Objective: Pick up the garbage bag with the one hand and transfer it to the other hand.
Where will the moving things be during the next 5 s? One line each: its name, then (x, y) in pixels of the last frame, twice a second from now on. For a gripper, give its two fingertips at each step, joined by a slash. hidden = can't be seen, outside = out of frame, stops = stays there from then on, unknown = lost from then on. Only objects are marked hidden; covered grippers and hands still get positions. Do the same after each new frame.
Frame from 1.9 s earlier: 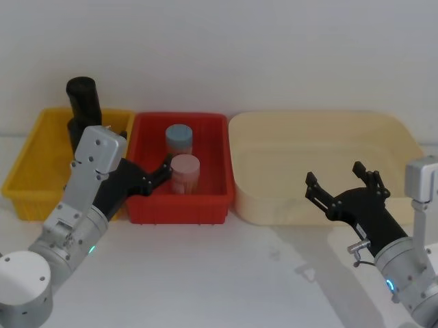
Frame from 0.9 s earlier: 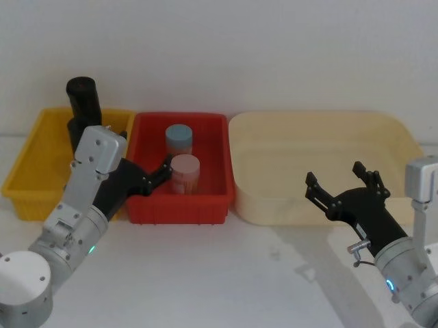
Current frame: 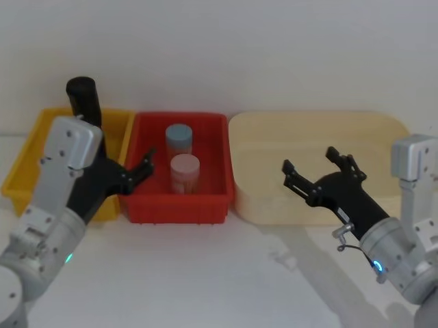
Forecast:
robot's left gripper: (104, 128)/(153, 151) (43, 130)/(99, 150) (35, 124)/(85, 141) (44, 123)/(89, 138) (52, 123)/(95, 138) (67, 122)/(108, 137) (75, 123)/(115, 139) (79, 123)/(117, 140) stops
robot's right gripper: (286, 164)/(328, 151) (229, 143)/(267, 126) (173, 128)/(208, 108) (159, 129)/(192, 107) (159, 139)/(192, 115) (162, 148)/(193, 125) (165, 155)/(196, 132) (166, 165)/(195, 142) (164, 173)/(192, 149) (163, 176)/(191, 151) (164, 175)/(190, 152)

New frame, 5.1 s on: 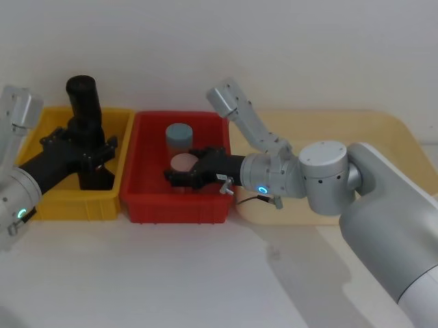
black garbage bag roll: (90, 156) (91, 156) (93, 156) (93, 156) (94, 155) (98, 123) (140, 99) (192, 78) (244, 57) (266, 58) (287, 58)
pink-lidded toothpick jar: (185, 174) (184, 174) (183, 174) (183, 174) (183, 173) (183, 147) (226, 127) (281, 110) (335, 94) (339, 122) (343, 149)
robot's left gripper: (82, 124)/(117, 139) (90, 127)/(109, 136) (91, 128)/(107, 135) (92, 129)/(106, 135) (92, 129)/(106, 135) (96, 94)/(110, 100) (118, 39)/(133, 46) (175, 26)/(188, 32) (245, 22)/(257, 27) (288, 22)/(299, 28) (299, 23)/(309, 28)
robot's right gripper: (165, 174)/(189, 153) (168, 171)/(186, 155) (168, 171)/(186, 156) (168, 171)/(186, 156) (168, 171)/(186, 156) (166, 144)/(185, 128) (197, 86)/(218, 68) (255, 65)/(279, 49) (319, 81)/(345, 68) (342, 107)/(369, 96) (342, 118)/(382, 102)

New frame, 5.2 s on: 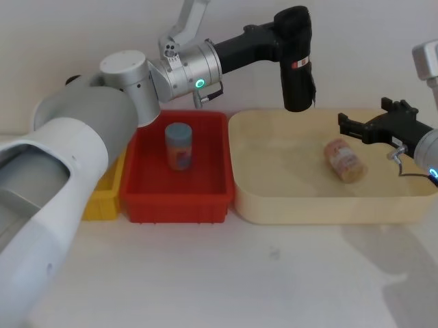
black garbage bag roll: (296, 59) (297, 59) (298, 59) (298, 59) (296, 60) (293, 61) (289, 62) (295, 60) (337, 65) (357, 97) (362, 118)
robot's left gripper: (300, 23)/(311, 29) (302, 23)/(313, 29) (302, 23)/(313, 29) (303, 23)/(313, 29) (303, 23)/(313, 29) (303, 23)/(313, 29) (303, 23)/(314, 29) (297, 19)/(321, 33) stops
robot's right gripper: (340, 118)/(381, 102) (313, 108)/(351, 89) (284, 93)/(321, 72) (275, 85)/(313, 64) (268, 79)/(300, 61) (270, 76)/(291, 64) (268, 75)/(289, 63) (276, 72)/(297, 61) (316, 70)/(339, 61) (343, 74)/(377, 63) (349, 77)/(390, 64)

